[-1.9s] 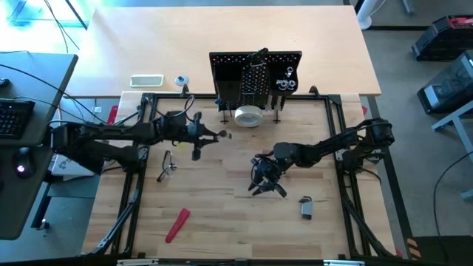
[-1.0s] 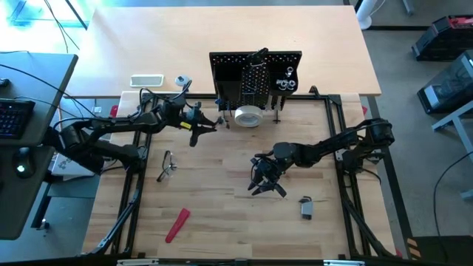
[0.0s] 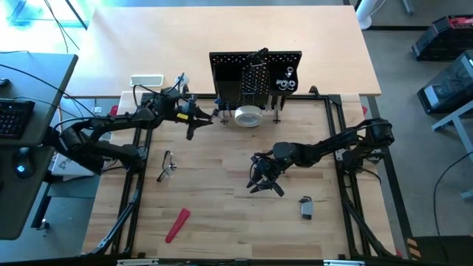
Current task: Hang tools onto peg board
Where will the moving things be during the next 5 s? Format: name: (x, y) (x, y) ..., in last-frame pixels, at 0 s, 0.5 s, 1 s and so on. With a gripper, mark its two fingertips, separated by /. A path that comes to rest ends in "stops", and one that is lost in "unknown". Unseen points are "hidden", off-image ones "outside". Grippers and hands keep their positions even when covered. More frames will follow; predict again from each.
robot's left gripper: (213, 119)/(213, 123) (218, 119)/(217, 123) (218, 117)/(217, 120) (217, 115)/(216, 119) (216, 118)/(215, 121) (215, 114)/(215, 117) (214, 110)/(215, 114) (213, 111)/(213, 120) (208, 114)/(210, 123) (204, 123)/(205, 133) (206, 149)/(206, 160)
robot's right gripper: (250, 192)/(247, 188) (249, 189)/(246, 185) (249, 190)/(247, 186) (249, 190)/(247, 186) (250, 190)/(247, 186) (250, 190)/(247, 186) (250, 190)/(247, 186) (250, 190)/(247, 186) (253, 192)/(251, 188) (268, 204)/(266, 200) (286, 221)/(284, 217)

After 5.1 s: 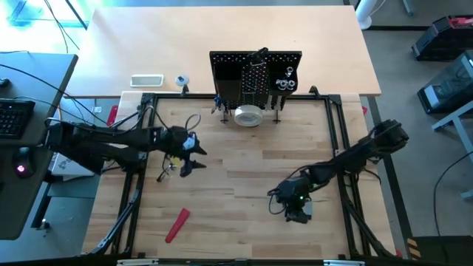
grey tool with black tip: (306, 208) hidden hidden hidden hidden hidden (290, 196) (287, 192) (286, 191) (284, 192) (282, 193)
robot's left gripper: (207, 154)/(206, 166) (197, 178)/(195, 190) (196, 185)/(195, 199) (202, 191)/(200, 204) (208, 198)/(205, 211) (210, 198)/(206, 212) (211, 199)/(207, 212) (215, 196)/(212, 209) stops
robot's right gripper: (287, 222)/(285, 217) (299, 224)/(299, 219) (305, 228)/(306, 223) (305, 219)/(312, 211) (303, 211)/(313, 206) (296, 212)/(305, 207) (293, 196)/(293, 196) (289, 186)/(289, 186) (284, 204)/(288, 195) (284, 201)/(292, 189) (284, 194)/(288, 190)

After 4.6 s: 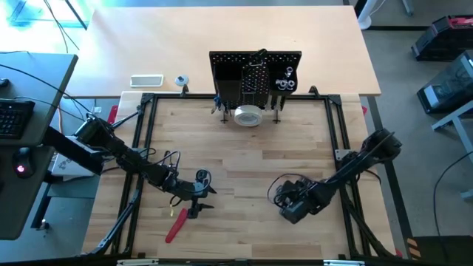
grey tool with black tip: (283, 192) (282, 193) (280, 193) (279, 194) (279, 193) (279, 192) (277, 194) (273, 195) (276, 192) stops
robot's left gripper: (217, 194)/(214, 207) (219, 193)/(217, 207) (227, 184)/(225, 197) (248, 192)/(246, 205) (266, 191)/(266, 202) (267, 186)/(268, 197) stops
robot's right gripper: (282, 202)/(289, 190) (285, 193)/(287, 190) (284, 192)/(284, 191) (283, 193)/(283, 193) (282, 193)/(282, 193) (279, 203)/(285, 191) (278, 202)/(285, 189) (278, 192)/(279, 191) (277, 193)/(277, 192) (281, 195)/(286, 186) (280, 196)/(287, 188)

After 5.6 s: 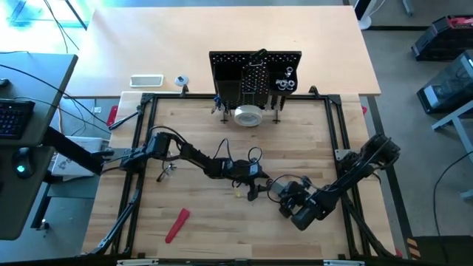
grey tool with black tip: (278, 189) (271, 189) (271, 190) (261, 190) (230, 133) (214, 83) (221, 73) (225, 73) hidden hidden hidden
robot's left gripper: (268, 180)/(269, 191) (271, 184)/(270, 195) (269, 193)/(269, 194) (261, 191)/(261, 192) (236, 143)/(236, 145) (211, 81)/(212, 83) (220, 72)/(220, 74) (219, 72)/(219, 75) (219, 69)/(221, 77) (204, 57)/(208, 69) (182, 113)/(184, 124)
robot's right gripper: (280, 192)/(283, 187) (277, 189)/(278, 187) (276, 189)/(277, 187) (276, 189)/(281, 182) (276, 183)/(283, 175) (273, 182)/(280, 174) (271, 184)/(278, 175) (271, 184)/(277, 175) (270, 184)/(277, 176) (270, 184)/(277, 176) (267, 183)/(273, 174)

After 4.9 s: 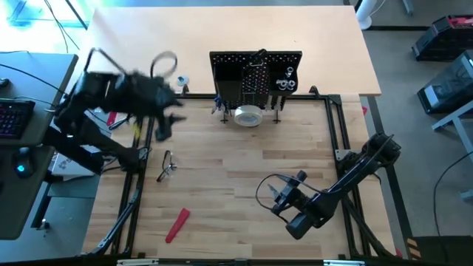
safety glasses: (167, 166) (167, 166) hidden hidden hidden (209, 168) stops
red utility knife: (177, 225) (177, 225) (177, 225) (177, 225) (177, 225) (177, 225) (177, 225) (177, 225) hidden (211, 194) (217, 184)
robot's left gripper: (184, 102)/(187, 113) (181, 149)/(184, 158) (167, 160)/(173, 166) (170, 161)/(176, 166) (198, 168)/(198, 169) (211, 168)/(212, 177) (185, 199)/(187, 208) (182, 212)/(186, 221) (200, 198)/(202, 203) (218, 192)/(218, 194) (228, 186)/(228, 188)
robot's right gripper: (268, 183)/(275, 175) (264, 187)/(269, 178) (264, 188)/(269, 179) (263, 190)/(268, 180) (262, 190)/(268, 181) (262, 190)/(267, 181) (262, 190)/(267, 180) (262, 189)/(267, 180) (262, 189)/(267, 180) (262, 191)/(267, 182) (255, 190)/(260, 181)

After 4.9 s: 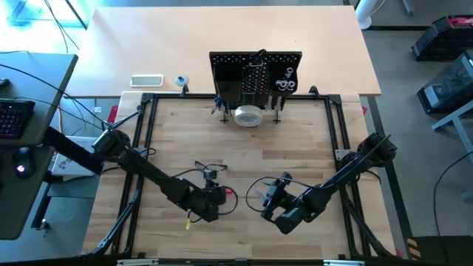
red utility knife: (217, 194) (214, 146) (208, 98) (213, 66) (223, 58) (226, 62) (227, 68) stops
robot's left gripper: (226, 189)/(226, 192) (227, 151)/(228, 154) (213, 96)/(214, 100) (215, 59)/(217, 63) (233, 54)/(234, 58) (235, 58)/(236, 61) (230, 58)/(232, 64) (217, 59)/(220, 67) (210, 100)/(210, 109) (203, 151)/(202, 158) (196, 171)/(195, 177)
robot's right gripper: (256, 191)/(261, 182) (253, 185)/(259, 176) (253, 183)/(258, 174) (252, 181)/(257, 172) (251, 179)/(257, 170) (252, 179)/(258, 170) (253, 179)/(258, 170) (253, 178)/(258, 169) (251, 180)/(256, 171) (231, 188)/(233, 178) (222, 179)/(224, 170)

